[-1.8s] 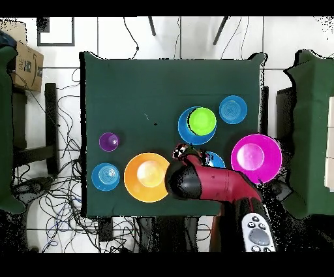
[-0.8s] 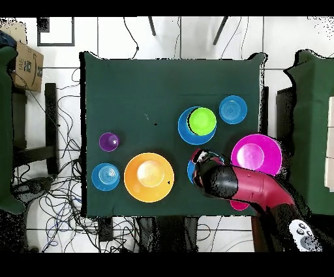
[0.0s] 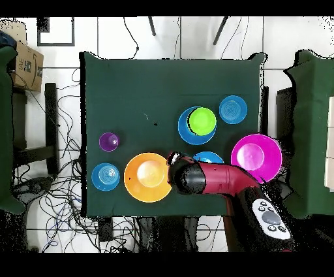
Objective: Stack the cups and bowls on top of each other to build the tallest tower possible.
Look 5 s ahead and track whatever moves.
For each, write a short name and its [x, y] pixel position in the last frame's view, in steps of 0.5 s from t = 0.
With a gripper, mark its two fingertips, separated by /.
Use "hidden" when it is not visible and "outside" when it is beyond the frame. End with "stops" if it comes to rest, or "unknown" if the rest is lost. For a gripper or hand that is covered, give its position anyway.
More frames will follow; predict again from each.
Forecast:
blue plastic bowl: [206, 170] [207, 170] [207, 170] [207, 170] [207, 170] [205, 168] [201, 165] [201, 164] [203, 166] [205, 165] [207, 164]
gripper: [178, 155]/[187, 159] [178, 158]/[187, 161] [184, 157]/[193, 161] [191, 156]/[201, 160] [187, 161]/[196, 165] [178, 168]/[187, 171] [182, 173]/[191, 176] [184, 173]/[193, 176] [184, 175]/[193, 178] [189, 174]/[198, 177] [191, 173]/[200, 176]

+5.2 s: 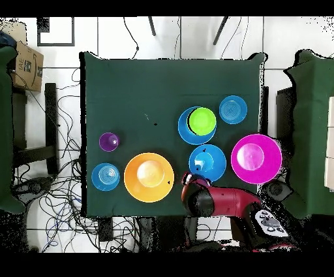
blue plastic bowl: [207, 164] [208, 163] [210, 166] [215, 173] [217, 176] [217, 175] [218, 168] [219, 159] [221, 155] [219, 151] [215, 146]
gripper: [192, 173]/[201, 176] [192, 173]/[201, 176] [192, 174]/[199, 177] [197, 176]/[197, 176] [198, 177]/[198, 177] [198, 176]/[198, 176] [200, 165]/[200, 165] [200, 158]/[200, 158] [200, 154]/[200, 154] [196, 152]/[196, 152] [193, 144]/[193, 144]

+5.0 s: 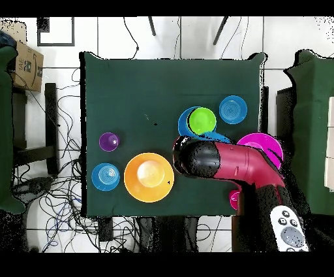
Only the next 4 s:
blue plastic bowl: [215, 146] hidden [210, 141] [207, 143] [204, 147] [203, 152] [203, 152] [205, 148] [209, 145]
gripper: [193, 145]/[193, 145] [195, 134]/[195, 134] [195, 134]/[195, 134] [191, 137]/[191, 137] [188, 141]/[188, 141] [185, 147]/[185, 147] [185, 148]/[185, 148] [188, 143]/[188, 143] [192, 139]/[192, 139]

